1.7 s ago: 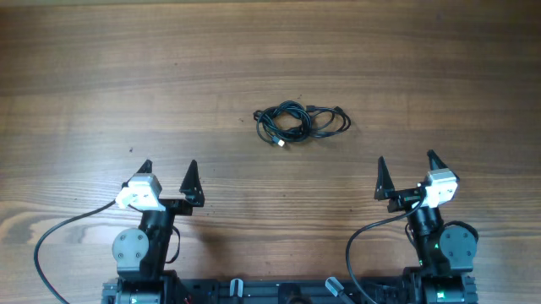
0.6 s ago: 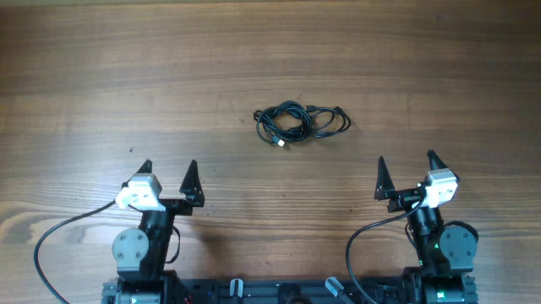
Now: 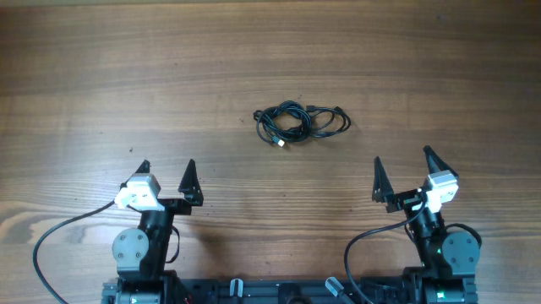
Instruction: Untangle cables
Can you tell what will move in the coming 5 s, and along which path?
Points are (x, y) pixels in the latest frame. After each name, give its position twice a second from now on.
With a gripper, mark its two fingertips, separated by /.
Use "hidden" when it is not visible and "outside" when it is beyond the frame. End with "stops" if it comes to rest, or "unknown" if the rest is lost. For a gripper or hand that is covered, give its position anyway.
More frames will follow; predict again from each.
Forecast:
thin black cable: (308, 122) (308, 122) (308, 122) (309, 122) (310, 122) (308, 122) (275, 118) (250, 102) (245, 108) (243, 119) (245, 117)
black cable with silver USB plug: (292, 122) (292, 122) (292, 122) (294, 122) (296, 122) (295, 121) (277, 125) (257, 124) (254, 133) (254, 145) (254, 145)
black cable with gold plug: (298, 122) (298, 122) (298, 122) (299, 122) (301, 122) (300, 122) (280, 127) (256, 124) (252, 134) (251, 148) (251, 148)
robot's left gripper: (148, 161)/(190, 161) (145, 158)/(187, 157) (160, 110)/(200, 106) (212, 101)/(244, 98) (254, 120)/(261, 118) (264, 125)/(264, 125) (246, 102)/(246, 101) (235, 14)/(235, 14) (193, 82)/(193, 82) (166, 115)/(200, 95) (221, 131)/(242, 129)
robot's right gripper: (377, 158)/(423, 147) (377, 143)/(420, 131) (365, 130)/(405, 119) (353, 114)/(385, 114) (355, 113)/(381, 114) (356, 111)/(382, 112) (312, 107)/(331, 105) (323, 100)/(342, 102) (321, 108)/(340, 110) (322, 113)/(341, 115) (323, 115)/(342, 117)

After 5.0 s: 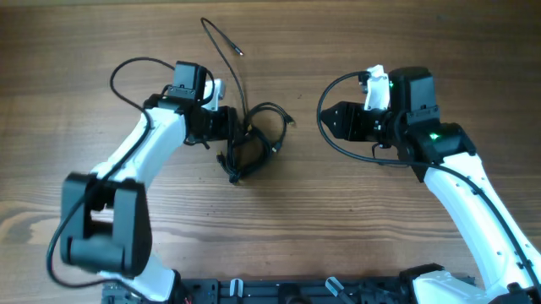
thin black cable: (245, 117) (245, 102) (245, 87) (258, 94) (265, 106) (273, 100) (282, 90) (292, 81) (288, 77) (296, 84) (294, 82)
black cable with silver USB plug: (254, 145) (255, 125) (257, 105) (269, 106) (276, 119) (278, 113) (280, 103) (282, 94) (280, 91) (287, 98) (289, 94)
black cable with gold plug: (251, 148) (254, 127) (257, 107) (270, 107) (276, 120) (278, 115) (280, 106) (281, 96) (279, 94) (287, 100) (289, 96)
robot's left gripper: (221, 131)/(242, 129) (233, 140)/(242, 140) (239, 115)/(239, 115) (263, 122)/(263, 121) (268, 129)/(268, 129) (211, 128)/(212, 128) (265, 81)/(265, 81) (275, 78)/(275, 78) (272, 76)/(272, 75) (268, 91)/(268, 91) (275, 82)/(275, 82)
robot's right gripper: (323, 115)/(342, 117) (323, 116)/(343, 117) (317, 116)/(335, 117) (281, 116)/(301, 119) (279, 114)/(282, 114) (305, 113)/(305, 113) (302, 105)/(314, 108) (298, 102)/(309, 105) (291, 105)/(298, 106) (342, 85)/(343, 85) (336, 94)/(345, 94)

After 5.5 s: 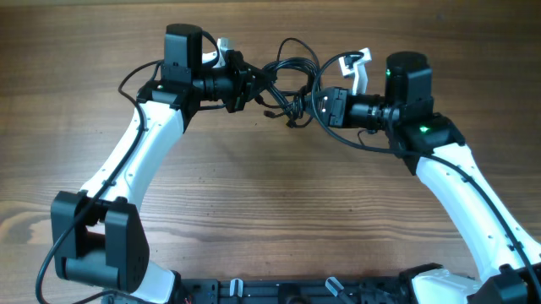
thin black cable: (292, 81) (307, 87) (314, 93) (293, 97) (296, 104) (296, 106) (297, 103) (306, 92) (316, 88) (320, 84) (320, 79)
black cable with silver USB plug: (292, 90) (302, 100) (307, 108) (289, 113) (293, 122) (293, 126) (295, 122) (304, 107) (316, 98) (319, 92) (315, 88)
black cable with gold plug: (291, 93) (302, 102) (307, 110) (288, 115) (292, 123) (292, 127) (294, 122) (303, 108) (315, 100) (319, 93) (317, 88)
robot's left gripper: (276, 79)/(276, 79) (276, 79)/(276, 79) (277, 97)/(277, 97) (274, 96)/(274, 96) (281, 104)/(281, 104) (282, 108)/(283, 108) (283, 104)/(283, 103) (292, 76)/(292, 76) (301, 77)/(301, 77) (318, 74)/(318, 74) (270, 99)/(270, 99)
robot's right gripper: (299, 103)/(305, 103) (287, 94)/(287, 94) (434, 45)/(434, 45) (362, 65)/(379, 64) (364, 68)/(384, 71) (363, 73)/(382, 77) (362, 79)/(381, 84) (321, 85)/(339, 89) (306, 63)/(313, 70) (309, 51)/(309, 51) (409, 45)/(409, 45)

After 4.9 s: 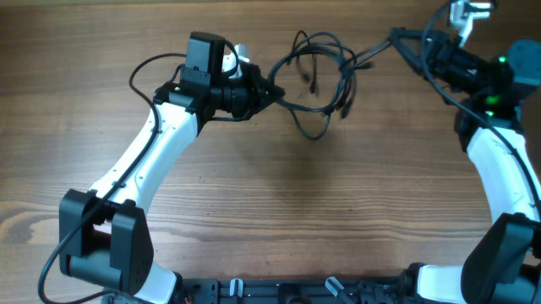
thin black cable: (325, 74) (307, 90) (333, 90) (347, 85) (302, 96) (315, 92) (324, 96) (330, 103) (333, 110) (325, 115) (317, 120)
black cable with silver USB plug: (319, 83) (305, 104) (336, 102) (349, 95) (299, 107) (316, 101) (325, 101) (329, 105) (329, 111) (319, 117) (309, 123)
black cable with gold plug: (321, 83) (306, 103) (336, 103) (349, 95) (300, 107) (316, 101) (321, 104) (320, 112) (316, 120) (312, 123) (308, 127)
robot's left gripper: (281, 94)/(281, 94) (290, 94)/(290, 94) (323, 81)/(323, 81) (340, 94)/(340, 94) (272, 120)/(272, 120) (308, 86)/(308, 86) (323, 89)/(323, 89) (302, 112)/(302, 112) (270, 118)/(270, 118) (268, 117)/(268, 116) (268, 112)/(271, 111)
robot's right gripper: (393, 37)/(393, 37) (356, 54)/(358, 64) (318, 59)/(324, 68) (330, 48)/(330, 48) (452, 39)/(452, 40) (328, 68)/(333, 77) (327, 61)/(332, 66) (360, 43)/(360, 43) (434, 74)/(434, 74) (437, 63)/(449, 77) (416, 66)/(436, 80)

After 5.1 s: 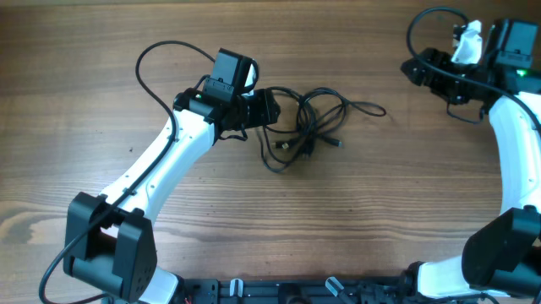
thin black cable: (315, 121) (311, 119) (309, 120) (307, 119) (303, 74) (372, 63) (386, 99) (400, 134) (411, 141) (421, 129) (444, 98)
black cable with silver USB plug: (306, 125) (301, 125) (298, 127) (296, 126) (276, 118) (301, 123) stops
black cable with gold plug: (307, 127) (303, 126) (300, 127) (298, 127) (280, 117) (310, 123) (314, 123) stops
robot's left gripper: (260, 114)/(279, 110) (167, 115)/(188, 94) (161, 114)/(183, 95) (163, 113)/(182, 96) (216, 93)/(238, 81) (246, 104)/(267, 95) (259, 106)/(281, 98) (250, 104)/(274, 96) (219, 100)/(240, 87) stops
robot's right gripper: (402, 67)/(424, 79) (286, 84)/(312, 79) (260, 131)/(272, 115) (264, 117)/(264, 117) (326, 5)/(327, 5) outside outside (424, 73)/(452, 89) (319, 148)/(340, 140) (320, 150)/(320, 150) outside

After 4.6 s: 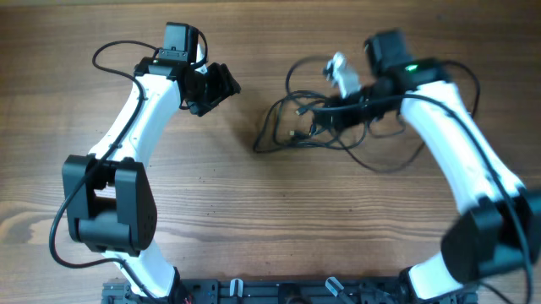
thin black cable: (423, 127) (449, 90) (511, 128) stops
black cable with silver USB plug: (304, 122) (304, 123) (304, 123) (304, 123) (304, 123) (302, 122) (274, 92) (267, 78) (269, 79) (262, 73) (265, 70)
black cable with gold plug: (316, 124) (316, 126) (316, 126) (316, 126) (316, 126) (314, 125) (282, 96) (275, 85) (279, 85) (274, 78) (277, 73)
robot's left gripper: (219, 102)/(240, 88) (219, 103)/(240, 89) (219, 103)/(240, 89) (252, 110)/(273, 105) (258, 119)/(276, 116) (265, 118)/(266, 118) (235, 82)/(235, 82) (260, 25)/(260, 25) (262, 46)/(262, 46) (240, 17)/(240, 16) (238, 20)/(238, 20)
robot's right gripper: (315, 121)/(316, 121) outside outside (454, 16)/(480, 39) (426, 21)/(456, 41) (426, 23)/(455, 43) (362, 35)/(392, 45) (326, 40)/(353, 45) (286, 50)/(313, 48) (247, 31)/(270, 39) (247, 37)/(247, 37)

